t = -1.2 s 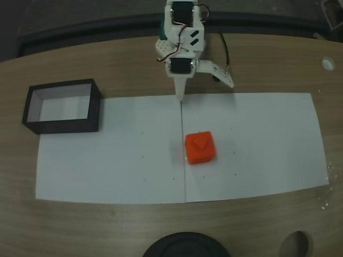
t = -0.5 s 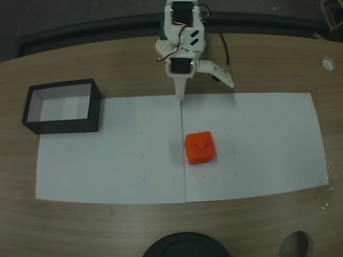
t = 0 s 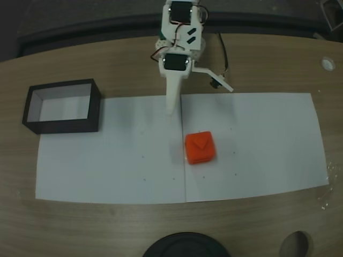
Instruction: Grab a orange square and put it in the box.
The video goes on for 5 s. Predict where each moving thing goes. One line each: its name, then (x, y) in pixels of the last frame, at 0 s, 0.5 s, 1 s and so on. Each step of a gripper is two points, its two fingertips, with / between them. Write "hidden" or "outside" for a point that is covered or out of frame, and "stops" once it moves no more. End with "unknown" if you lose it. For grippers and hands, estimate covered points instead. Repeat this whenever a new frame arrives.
orange cube: (200, 148) (200, 148) (200, 148) (195, 145) (149, 122) (71, 88) (60, 92) (54, 100) (49, 108) stops
gripper: (173, 112)/(171, 113) (210, 99)/(221, 104) (211, 130)/(219, 150) (200, 143)/(205, 161) (170, 137)/(169, 147) (43, 51)/(33, 54) (56, 90)/(47, 95) (56, 94)/(36, 106) (96, 94)/(95, 94) (195, 4)/(195, 4) (172, 4)/(172, 3)

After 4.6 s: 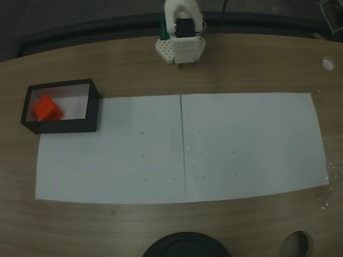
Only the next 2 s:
gripper: outside (171, 8)/(171, 8) (174, 86)/(174, 86) (188, 104)/(188, 104) (188, 102)/(188, 102)

